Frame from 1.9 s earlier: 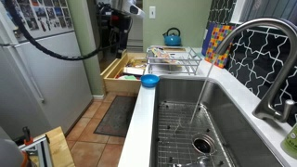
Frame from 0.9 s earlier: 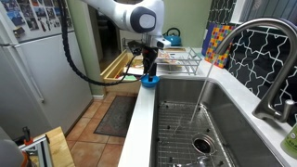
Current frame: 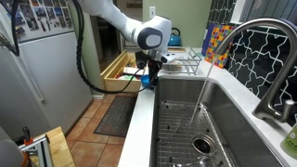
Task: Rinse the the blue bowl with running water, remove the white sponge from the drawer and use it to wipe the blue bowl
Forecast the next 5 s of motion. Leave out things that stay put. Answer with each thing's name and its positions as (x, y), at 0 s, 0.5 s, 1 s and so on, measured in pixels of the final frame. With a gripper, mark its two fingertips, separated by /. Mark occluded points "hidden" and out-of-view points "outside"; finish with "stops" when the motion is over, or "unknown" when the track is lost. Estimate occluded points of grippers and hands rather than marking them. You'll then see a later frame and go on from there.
blue bowl: (150, 81) (155, 81) (176, 71) (183, 71) (191, 72) (200, 75) (203, 80) (199, 83) (200, 79) (203, 70) (198, 69)
gripper: (152, 90)/(150, 85) (157, 84)/(157, 83) (178, 72)/(178, 72) (183, 72)/(183, 71) (189, 76)/(189, 76) (195, 77)/(196, 77) (199, 82)/(200, 81) (198, 83)/(198, 83) (199, 78)/(199, 78) (205, 63)/(205, 63) (199, 63)/(199, 63)

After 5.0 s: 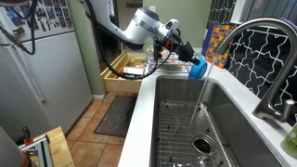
blue bowl: (198, 69) (186, 69) (181, 69) (165, 70) (150, 72) (146, 75) (148, 78) stops
gripper: (199, 63)/(199, 63) (189, 64)/(189, 64) (186, 65)/(185, 65) (166, 71)/(166, 71) (153, 75)/(153, 74) (150, 80)/(150, 80) (152, 82)/(152, 82) (155, 83)/(153, 79) (152, 70)/(145, 62) (128, 58)/(122, 52) (128, 59)/(122, 53)

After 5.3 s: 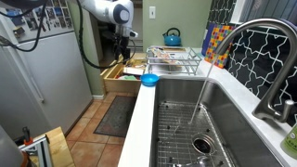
white sponge: (125, 77) (125, 77) (125, 77) (125, 77) (125, 77) (125, 77) (125, 77) (126, 73) (125, 66) (124, 61) (126, 61)
gripper: (125, 64)/(117, 60) (126, 71)/(117, 70) (126, 70)/(117, 70) (124, 75)/(115, 75) (124, 77)/(115, 77) (127, 78)/(118, 79) (126, 79)/(122, 80) (124, 75)/(124, 75) (122, 64)/(121, 64) stops

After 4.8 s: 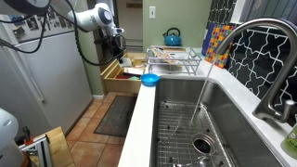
white sponge: (125, 62) (128, 59) (132, 58) (135, 60) (139, 65) (142, 70) (144, 73) (146, 73) (147, 73) stops
gripper: (122, 63)/(121, 63) (124, 60)/(124, 60) (126, 55)/(126, 55) (131, 61)/(131, 61) (134, 63)/(133, 63) (138, 67)/(138, 67) (141, 70)/(141, 70) (141, 73)/(141, 73) (143, 68)/(143, 68) (144, 71)/(144, 71) (144, 74)/(143, 74)

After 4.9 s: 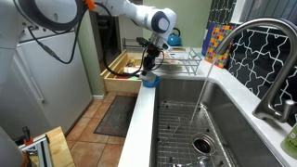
white sponge: (148, 77) (146, 71) (145, 74) (145, 74) (146, 71) (149, 78) (148, 78) (147, 76) (146, 72) (145, 77) (142, 86)
gripper: (144, 75)/(143, 75) (142, 67)/(142, 66) (141, 71)/(141, 71) (141, 74)/(141, 73) (143, 69)/(142, 68) (146, 76)/(145, 75) (145, 77)/(144, 76) (143, 75)/(143, 74) (142, 65)/(142, 65) (141, 71)/(141, 71) (138, 83)/(137, 83)

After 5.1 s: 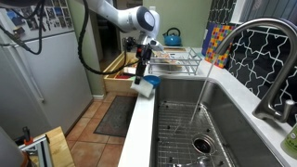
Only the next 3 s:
white sponge: (142, 87) (144, 95) (147, 98) stops
gripper: (137, 84)/(137, 84) (138, 92)/(138, 92) (140, 97)/(140, 95) (141, 92)/(139, 88) (144, 80)/(142, 76) (152, 58)/(151, 53) (157, 52)/(159, 48)

